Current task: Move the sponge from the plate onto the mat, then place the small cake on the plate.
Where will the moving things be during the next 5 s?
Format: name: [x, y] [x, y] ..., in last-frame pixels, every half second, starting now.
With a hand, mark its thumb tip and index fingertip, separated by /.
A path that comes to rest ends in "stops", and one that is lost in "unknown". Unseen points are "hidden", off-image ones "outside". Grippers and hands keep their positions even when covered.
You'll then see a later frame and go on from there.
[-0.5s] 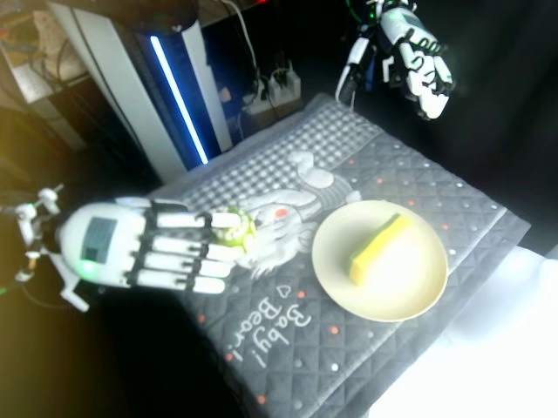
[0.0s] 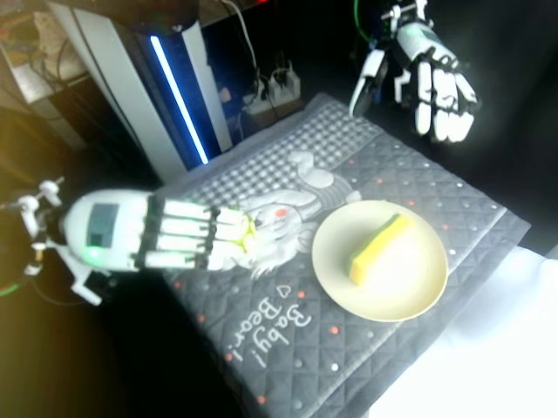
yellow sponge: [381, 249] [380, 250] [380, 251] [374, 232] [360, 162] [349, 165] [340, 158] stops
left robot hand: [192, 212]/[242, 217] [197, 207]/[243, 210] [201, 201]/[244, 203] [203, 200]/[244, 202] [202, 198]/[245, 202] [200, 196]/[245, 208] [205, 188]/[254, 198] [215, 193]/[265, 202] [230, 213]/[270, 220] [268, 212]/[296, 221] [339, 197]/[363, 197]
right robot hand: [354, 116]/[422, 132] [366, 161]/[413, 180] [378, 207]/[404, 227] [377, 205]/[395, 226] [360, 137]/[371, 155] [343, 140]/[365, 160] [314, 116]/[372, 143] [310, 93]/[372, 91] [314, 92]/[376, 83] [315, 95]/[381, 90] [315, 96]/[380, 94]

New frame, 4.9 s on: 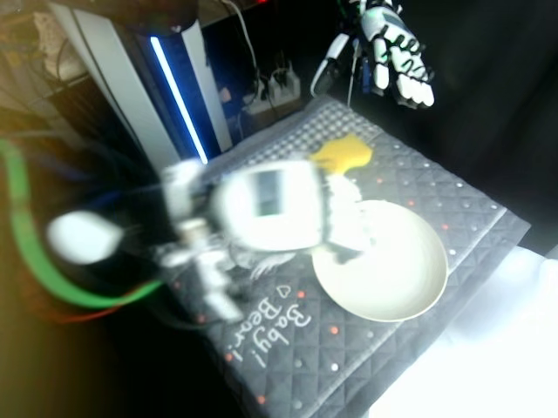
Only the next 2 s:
left robot hand: [336, 196]/[357, 195] [352, 202]/[388, 204] [368, 209]/[418, 212] [291, 196]/[346, 197] [179, 174]/[235, 171]
right robot hand: [315, 96]/[380, 93] [315, 97]/[380, 99] [315, 99]/[380, 104] [319, 90]/[408, 88] [324, 77]/[445, 63]

